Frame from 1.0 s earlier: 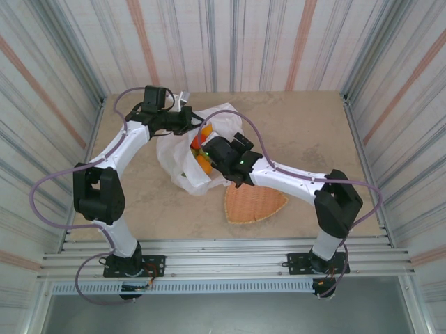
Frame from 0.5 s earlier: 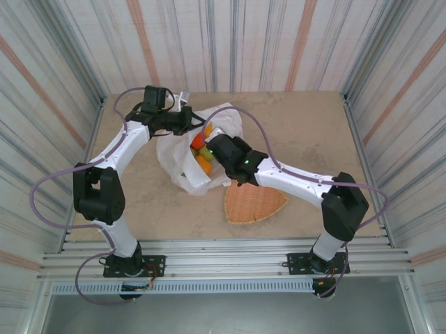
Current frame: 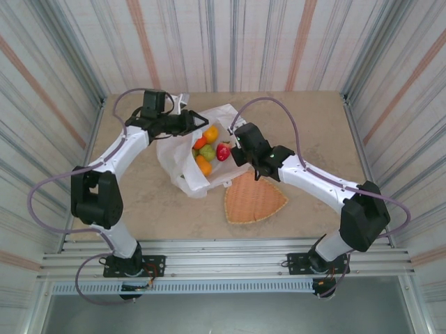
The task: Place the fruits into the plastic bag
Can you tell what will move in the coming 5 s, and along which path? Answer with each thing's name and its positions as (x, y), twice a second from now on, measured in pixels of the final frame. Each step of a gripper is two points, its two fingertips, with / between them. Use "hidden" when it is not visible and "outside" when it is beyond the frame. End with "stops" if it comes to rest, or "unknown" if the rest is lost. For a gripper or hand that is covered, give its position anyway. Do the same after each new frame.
white plastic bag: (203, 150) (203, 150) (206, 150) (207, 150) (207, 150) (208, 150) (208, 150) (208, 134) (213, 127) (215, 131) (205, 134)
red-orange fruit: (199, 141) (199, 141) (199, 141) (200, 142) hidden hidden hidden (203, 150) hidden hidden hidden
robot's left gripper: (201, 126)/(208, 122) (177, 108)/(192, 105) (188, 154)/(204, 155) (193, 186)/(208, 189) (188, 185)/(203, 188) (195, 190)/(206, 192) (205, 184)/(205, 184) (180, 127)/(181, 127) (172, 97)/(172, 97) (172, 98)/(172, 98) (172, 89)/(172, 89)
robot's right gripper: (238, 145)/(239, 144) (232, 145)/(232, 145) (235, 142)/(235, 142) (235, 142)/(235, 142) (239, 145)/(239, 145) (238, 144)/(238, 144) (241, 142)/(241, 142) (244, 103)/(244, 103) (248, 75)/(248, 75) (244, 80)/(244, 80) (237, 82)/(237, 82)

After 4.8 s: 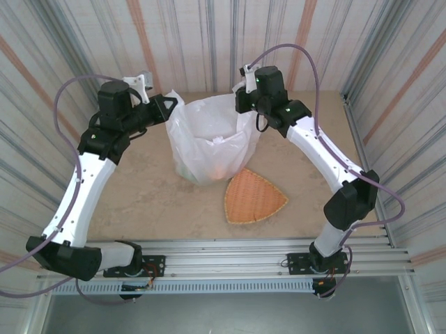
white plastic bag: (214, 138) (192, 127) (199, 136) (209, 134) (217, 134) (221, 139) stops
robot's left gripper: (175, 101)/(175, 101) (175, 90)/(175, 90) (176, 104)/(176, 104) (179, 100)/(180, 100) (158, 106)/(176, 103) (136, 127)/(157, 122) (136, 147)/(156, 138) (115, 161)/(140, 153) (125, 163)/(149, 159) (138, 155)/(160, 156) (138, 156)/(161, 157)
robot's right gripper: (237, 92)/(237, 92) (238, 81)/(238, 81) (236, 79)/(236, 79) (236, 70)/(240, 70) (231, 85)/(255, 79) (257, 79)/(284, 73) (305, 113)/(334, 116) (310, 153)/(335, 160) (304, 151)/(329, 156) (298, 152)/(323, 155) (303, 154)/(327, 158)

